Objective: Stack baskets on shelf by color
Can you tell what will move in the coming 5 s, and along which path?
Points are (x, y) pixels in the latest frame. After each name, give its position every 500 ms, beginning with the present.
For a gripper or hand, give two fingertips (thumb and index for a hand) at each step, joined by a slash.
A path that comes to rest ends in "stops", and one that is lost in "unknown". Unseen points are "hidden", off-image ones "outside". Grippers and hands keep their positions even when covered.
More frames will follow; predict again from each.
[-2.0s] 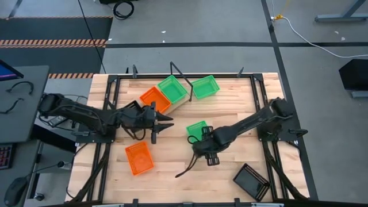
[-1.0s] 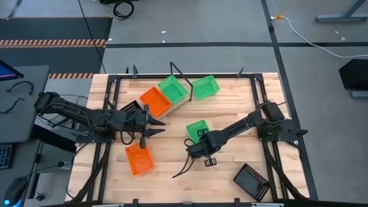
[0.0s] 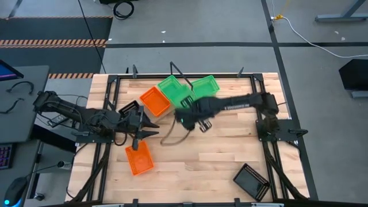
green plastic basket: (183, 99) (176, 89) (169, 79) (170, 83) (171, 87) (169, 87) (166, 87) (164, 87) (162, 86) (162, 83) (159, 78)
green plastic basket: (172, 89) (172, 89) (172, 89) (172, 89) (172, 89) (171, 89) (169, 89) (168, 89) (166, 89) (165, 87) (165, 84)
robot's left gripper: (160, 127)/(159, 132) (160, 126)/(159, 131) (155, 115)/(156, 120) (156, 110)/(156, 115) stops
robot's right gripper: (193, 115)/(193, 115) (179, 99)/(179, 99) (177, 93)/(177, 93) (179, 97)/(179, 97) (179, 98)/(176, 94) (177, 95)/(175, 92) (176, 93)/(176, 93) (171, 93)/(171, 93) (169, 91)/(169, 91) (174, 84)/(174, 84) (170, 80)/(170, 80)

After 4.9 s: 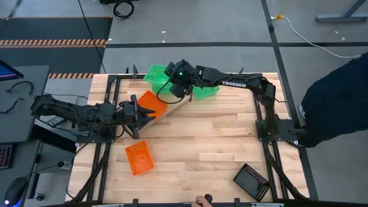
green plastic basket: (159, 77) (162, 80) (165, 82) (165, 83) (165, 83) (165, 83) (166, 83) (167, 85) (168, 88) (170, 91) (171, 94)
green plastic basket: (164, 85) (165, 84) (165, 84) (165, 84) (165, 84) (165, 84) (166, 84) (167, 86) (168, 88) (170, 92) (171, 94)
hand on the left: (193, 204)/(198, 197) (194, 201)/(200, 195) (195, 200)/(201, 194) outside outside (192, 206)/(181, 201) (192, 206)/(180, 200) outside outside outside outside
robot's right gripper: (169, 80)/(169, 80) (174, 86)/(174, 86) (173, 88)/(172, 87) (175, 96)/(173, 94) (174, 92)/(172, 87) (169, 82)/(167, 73) (172, 91)/(169, 83) (172, 95)/(169, 88) (171, 99)/(169, 91) (170, 102)/(169, 94) (167, 105)/(167, 97)

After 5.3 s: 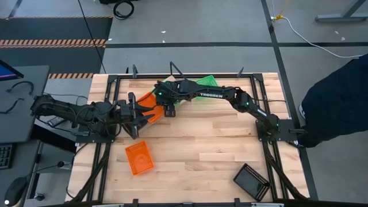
robot's left gripper: (155, 109)/(155, 115) (155, 109)/(155, 115) (154, 110)/(155, 115) (151, 110)/(152, 115) (147, 114)/(147, 119) stops
robot's right gripper: (165, 106)/(165, 98) (164, 101)/(165, 93) (154, 110)/(154, 102) (152, 114)/(153, 106) (154, 114)/(155, 106) (158, 109)/(159, 101) (156, 109)/(157, 101) (171, 96)/(173, 89) (169, 112)/(168, 104) (165, 119)/(163, 111) (160, 122)/(158, 115)

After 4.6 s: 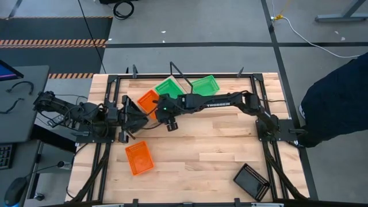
robot's left gripper: (147, 115)/(147, 121) (147, 115)/(147, 121) (147, 115)/(147, 121) (149, 116)/(148, 122) (161, 123)/(161, 128) (166, 139)/(166, 144) (161, 155)/(163, 160) (142, 171)/(146, 181) (142, 174)/(146, 184) (143, 180)/(143, 180) (145, 185)/(145, 185)
robot's right gripper: (161, 119)/(159, 111) (159, 124)/(157, 116) (156, 128)/(154, 120) (179, 132)/(178, 124) (200, 126)/(201, 118) (215, 131)/(216, 124) (218, 134)/(218, 127) (219, 142)/(219, 134) stops

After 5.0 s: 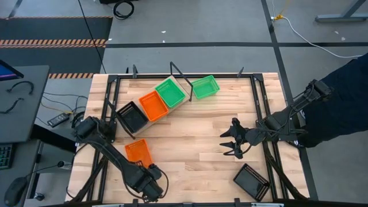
orange plastic basket: (139, 156) (139, 156) (139, 156) (140, 157) (147, 152) (156, 126) (157, 104) (154, 101) (174, 98) (169, 100) (157, 103)
robot's left gripper: (145, 185)/(145, 185) (144, 174)/(144, 174) (140, 165)/(143, 174) (142, 169)/(144, 175) (152, 178)/(153, 178) (166, 136)/(166, 136) (167, 117)/(167, 117) (168, 110)/(168, 110) (183, 112)/(183, 112) (171, 113)/(171, 113) (158, 114)/(158, 114)
robot's right gripper: (220, 144)/(219, 136) (220, 144)/(220, 137) (220, 144)/(220, 137) (220, 145)/(220, 138) (220, 146)/(219, 138) (217, 139)/(217, 130) (220, 129)/(221, 120) (226, 119)/(228, 111) (225, 121)/(227, 113) stops

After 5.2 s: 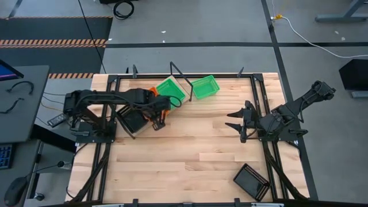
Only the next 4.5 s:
robot's left gripper: (157, 116)/(157, 116) (157, 115)/(157, 116) (156, 114)/(158, 118) (159, 117)/(162, 121) (159, 117)/(162, 121) (159, 115)/(162, 118) (160, 113)/(163, 116) (161, 113)/(163, 115) (169, 111)/(171, 114) (201, 114)/(201, 117)

